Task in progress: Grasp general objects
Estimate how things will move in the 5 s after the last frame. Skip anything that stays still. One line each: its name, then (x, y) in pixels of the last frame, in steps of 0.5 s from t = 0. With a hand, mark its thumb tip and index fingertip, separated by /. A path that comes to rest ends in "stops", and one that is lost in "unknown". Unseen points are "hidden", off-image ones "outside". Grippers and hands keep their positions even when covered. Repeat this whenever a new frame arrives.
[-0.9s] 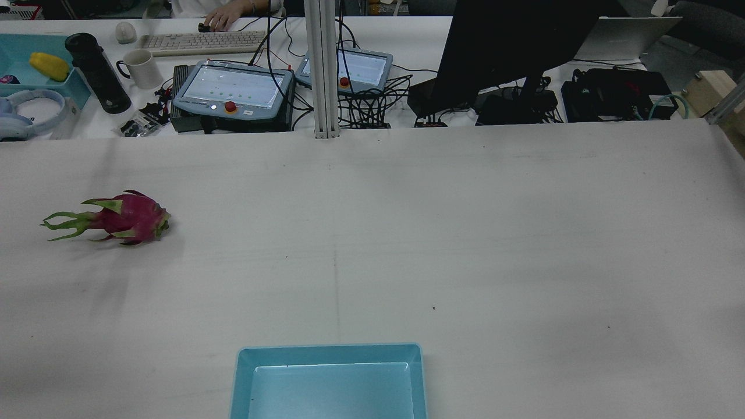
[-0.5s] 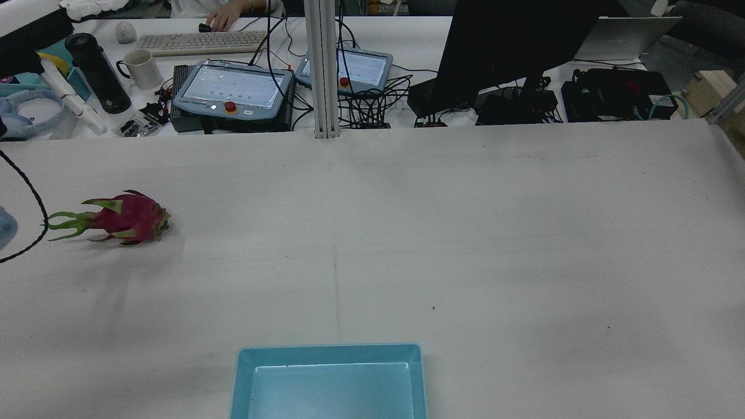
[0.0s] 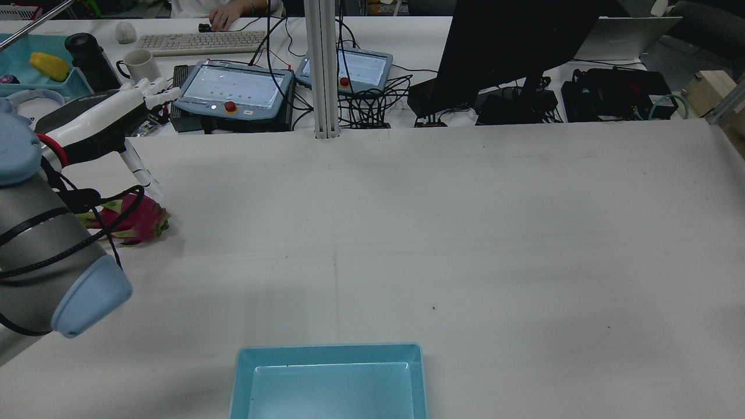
white five-fingered robot hand: (161, 197)/(180, 92) (138, 233)/(149, 140) (107, 185)/(114, 78) (77, 137)/(80, 14) (118, 169)/(129, 62) (148, 230)/(159, 139) (146, 240)/(154, 155) (142, 247)/(147, 168) (140, 251)/(144, 177) (138, 255)/(144, 184) (137, 253)/(142, 192)

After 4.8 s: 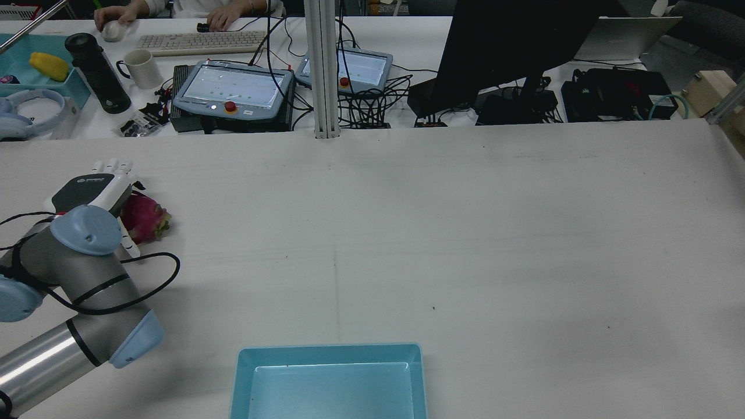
pink dragon fruit: (126, 219) (124, 219) (127, 195) (115, 134) (141, 122) (186, 135) (235, 186) (276, 250) (312, 321) (335, 373) (341, 399)
white five-fingered robot hand: (137, 257)/(144, 189) (135, 246)/(138, 197) (144, 220)/(137, 173) (140, 158)/(127, 101) (165, 144)/(157, 84) (203, 153)/(203, 94) (242, 211)/(258, 145) (275, 281)/(304, 212) (306, 355)/(346, 286) (319, 407)/(374, 345) (307, 418)/(376, 376)
human hand on the left: (121, 24)/(100, 29) outside (158, 16)/(149, 19) stops

